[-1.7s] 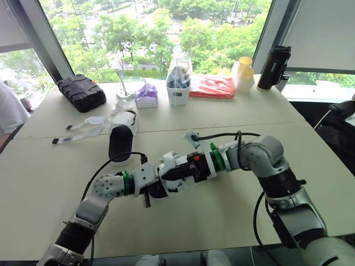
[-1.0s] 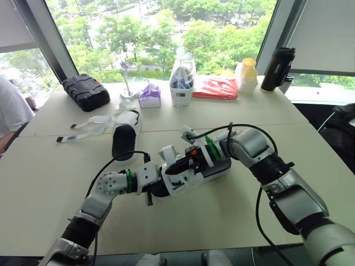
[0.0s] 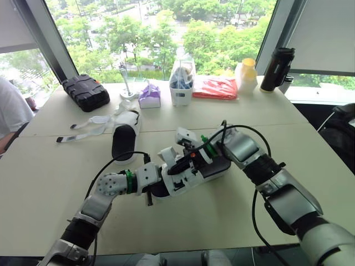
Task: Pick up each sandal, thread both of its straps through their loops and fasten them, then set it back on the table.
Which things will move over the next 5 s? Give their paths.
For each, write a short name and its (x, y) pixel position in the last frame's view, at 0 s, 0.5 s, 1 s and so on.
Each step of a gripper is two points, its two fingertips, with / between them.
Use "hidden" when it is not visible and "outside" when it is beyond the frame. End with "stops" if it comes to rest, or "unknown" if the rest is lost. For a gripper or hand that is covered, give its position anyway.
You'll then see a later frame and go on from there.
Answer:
right gripper: (168, 172)/(168, 173) (168, 180)/(168, 182) (174, 178)/(176, 203) (192, 173)/(200, 205) (189, 185)/(189, 211) (182, 184)/(179, 213) (183, 196)/(181, 217) (186, 209)/(185, 221) (188, 221)/(188, 223) (183, 204)/(183, 206) (177, 187)/(177, 189)

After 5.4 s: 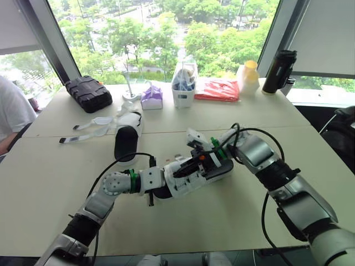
white strapped sandal: (192, 176) (192, 177) (191, 177) (191, 177) (191, 177) (189, 178) (189, 180) (186, 180) (183, 178) (179, 176) (176, 172)
white strapped sandal: (127, 137) (126, 138) (125, 139) (125, 139) (125, 139) (124, 141) (123, 143) (119, 143) (115, 140) (113, 137) (111, 137)
left gripper: (184, 177)/(184, 179) (183, 178)/(183, 180) (183, 179)/(183, 181) (183, 179)/(183, 182) (182, 180)/(182, 182) (180, 181)/(180, 184) (180, 184)/(180, 186) (176, 184)/(176, 187) (158, 187)/(158, 189) (136, 186)/(136, 187) (132, 179)/(132, 181)
right gripper: (173, 174)/(173, 176) (165, 154)/(162, 169) (165, 157)/(163, 168) (165, 155)/(164, 159) (163, 152)/(163, 153) (163, 159)/(162, 160) (166, 147)/(162, 165) (185, 125)/(185, 149) (183, 143)/(180, 151) (172, 170)/(166, 162) (164, 173)/(160, 170)

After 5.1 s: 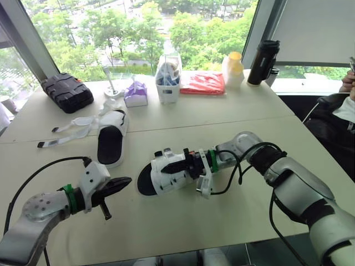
white strapped sandal: (175, 171) (221, 122) (224, 128) (225, 131) (228, 133) (231, 133) (233, 133) stops
white strapped sandal: (111, 137) (109, 138) (107, 138) (107, 138) (111, 137) (115, 135) (117, 135) (121, 138) (136, 152) (151, 167) (155, 173)
left gripper: (131, 178)/(131, 180) (134, 170)/(134, 171) (136, 171)/(136, 173) (135, 168)/(135, 170) (117, 142)/(122, 149) (116, 119)/(120, 129) (123, 115)/(123, 122) (127, 120)/(127, 124) (146, 138)/(146, 141) (166, 157)/(165, 158) (169, 164)/(168, 166)
right gripper: (163, 172)/(160, 171) (209, 108)/(208, 105) (214, 113)/(214, 110) (215, 117)/(217, 111) (207, 126)/(203, 136) (200, 128)/(191, 152) (200, 127)/(190, 151) (202, 127)/(191, 150) (205, 126)/(195, 149) (209, 125)/(199, 147) (209, 125)/(199, 148)

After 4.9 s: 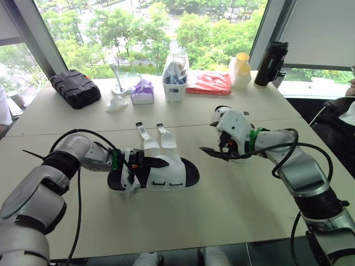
white strapped sandal: (235, 133) (235, 133) (231, 133) (227, 132) (229, 132) (228, 132) (227, 133) stops
white strapped sandal: (155, 172) (155, 176) (153, 176) (149, 176) (151, 176) (151, 176) (149, 177) stops
left gripper: (169, 163)/(168, 165) (170, 167)/(169, 168) (146, 153)/(141, 173) (110, 164)/(118, 186) (120, 154)/(131, 168) (136, 150)/(150, 150) (146, 136)/(152, 136) (149, 131)/(154, 131) (148, 133)/(149, 133) (147, 167)/(151, 161) (147, 210)/(154, 194)
right gripper: (210, 125)/(200, 147) (206, 127)/(196, 150) (205, 127)/(195, 150) (193, 135)/(187, 161) (187, 172)/(185, 175) (172, 180)/(172, 182) (171, 181)/(171, 183) (170, 181)/(170, 183) stops

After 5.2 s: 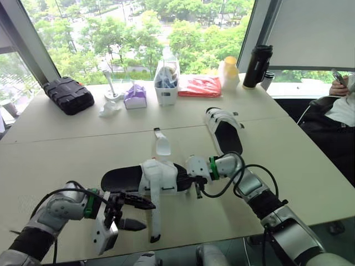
left gripper: (146, 227)/(156, 207) (151, 220)/(160, 212) (155, 213)/(164, 217) (159, 207)/(165, 214) (159, 198)/(161, 198) (157, 193)/(160, 196) (160, 221)/(165, 233) (157, 207)/(164, 216) (157, 215)/(160, 217) (154, 177)/(156, 176) (155, 168)/(156, 166)

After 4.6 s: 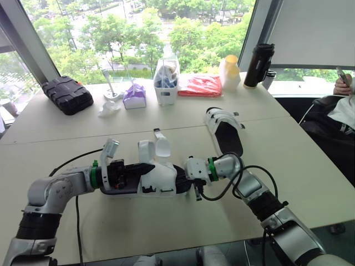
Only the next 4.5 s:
left gripper: (154, 167)/(155, 166) (155, 168)/(157, 166) (156, 168)/(158, 167) (155, 171)/(158, 171) (153, 178)/(158, 180) (153, 182)/(156, 190) (142, 186)/(147, 208) (136, 198)/(140, 217) (145, 205)/(148, 216) (154, 212)/(156, 215)

